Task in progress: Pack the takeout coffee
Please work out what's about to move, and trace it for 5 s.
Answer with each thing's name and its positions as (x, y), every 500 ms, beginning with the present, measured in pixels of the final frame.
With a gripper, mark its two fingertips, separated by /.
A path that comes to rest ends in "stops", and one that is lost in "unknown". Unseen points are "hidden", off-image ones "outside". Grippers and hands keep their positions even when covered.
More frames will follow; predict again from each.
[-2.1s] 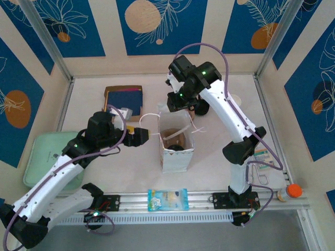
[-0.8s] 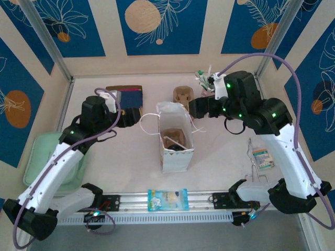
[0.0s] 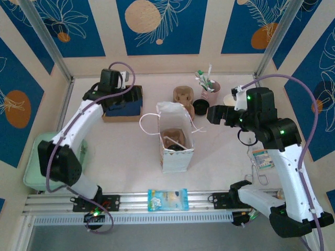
robot's left gripper: (129, 95)/(139, 93) (134, 98)/(142, 98) (137, 99)/(143, 99) (137, 102)/(142, 102) (138, 103)/(142, 103) (138, 104)/(140, 104) (139, 104)/(139, 104) (135, 96)/(135, 96) (134, 98)/(139, 98) (136, 103)/(140, 103) (136, 104)/(141, 105)
robot's right gripper: (210, 112)/(231, 112) (209, 114)/(229, 115) (210, 116)/(229, 118) stops

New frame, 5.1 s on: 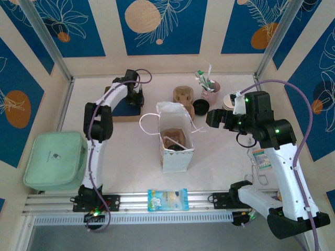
robot's left gripper: (136, 104)/(141, 105) (139, 105)/(139, 105) (139, 105)/(139, 105) (138, 102)/(138, 102) (136, 99)/(136, 99) (133, 98)/(133, 98) (134, 94)/(134, 94) (132, 94)/(132, 93) (121, 95)/(122, 95) (106, 103)/(114, 97) (115, 86)/(127, 84)

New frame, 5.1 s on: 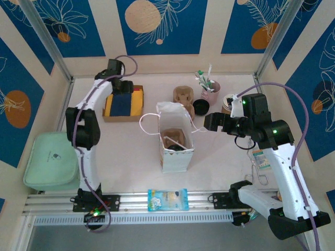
navy blue napkin: (121, 103) (121, 103) (121, 103) (121, 99) (124, 89) (132, 71) (145, 56) (155, 58) (164, 74) (173, 89) (173, 92)
robot's left gripper: (118, 90)/(129, 89) (121, 98)/(133, 99) (126, 101)/(130, 102) (127, 99)/(127, 99) (124, 83)/(125, 83) (133, 67)/(133, 67) (141, 48)/(141, 48) (155, 53)/(155, 53) (166, 76)/(166, 76) (171, 88)/(171, 89) (170, 93)/(170, 93)

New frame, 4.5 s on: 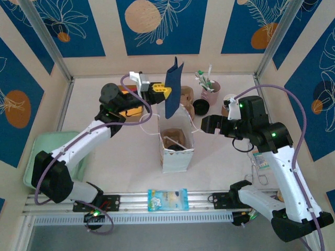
navy blue napkin: (173, 89) (173, 92) (173, 96) (173, 99) (173, 102) (173, 105) (173, 107) (172, 108) (171, 110) (170, 113) (169, 117)
robot's left gripper: (171, 88)/(171, 89) (170, 93)/(170, 93) (170, 97)/(170, 97) (169, 99)/(169, 99) (169, 102)/(169, 102) (170, 104)/(170, 104) (172, 109)/(172, 110) (172, 113)/(172, 113) (171, 113)/(171, 114) (167, 110)/(171, 119) (162, 111)/(167, 121)
robot's right gripper: (203, 124)/(220, 127) (203, 124)/(221, 127) (203, 124)/(220, 127) (197, 123)/(215, 124) (190, 125)/(208, 123) (183, 116)/(201, 112) (166, 100)/(183, 95) (166, 99)/(174, 96) (171, 98)/(171, 98) (171, 100)/(171, 100) (170, 104)/(170, 104)

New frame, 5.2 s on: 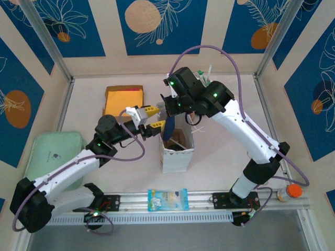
navy blue napkin: (169, 118) (169, 122) (169, 125) (169, 127) (169, 129) (170, 130) (171, 131) (171, 130) stops
robot's left gripper: (160, 110)/(165, 121) (154, 111)/(160, 121) (150, 112)/(158, 122) (147, 111)/(155, 121) (143, 112)/(152, 121) (141, 112)/(150, 121) (140, 113)/(148, 123) (138, 114)/(147, 123) (137, 114)/(147, 124) (135, 115)/(146, 124) (129, 112)/(144, 121)
robot's right gripper: (170, 105)/(170, 105) (169, 109)/(169, 109) (169, 113)/(169, 113) (169, 115)/(169, 115) (170, 119)/(170, 119) (171, 120)/(171, 120) (171, 121)/(171, 121) (169, 121)/(173, 121) (165, 117)/(172, 116) (165, 115)/(175, 113) (167, 112)/(182, 109)

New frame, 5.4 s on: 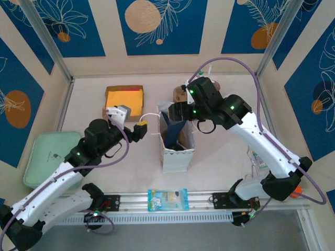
robot's left gripper: (129, 112)/(146, 121) (122, 111)/(141, 118) (115, 110)/(136, 116) (106, 108)/(128, 114) (105, 110)/(127, 115) (106, 113)/(127, 118) (106, 115)/(128, 119) (106, 118)/(127, 123) (104, 121)/(126, 125) (102, 123)/(124, 126) (100, 125)/(122, 127)
robot's right gripper: (173, 112)/(188, 109) (183, 110)/(199, 109) (189, 111)/(206, 110) (194, 112)/(212, 110) (198, 118)/(219, 116) (203, 119)/(223, 117) (205, 123)/(226, 121) (207, 127)/(227, 125) (209, 131)/(229, 130) (211, 132)/(231, 132) (211, 134)/(231, 134)

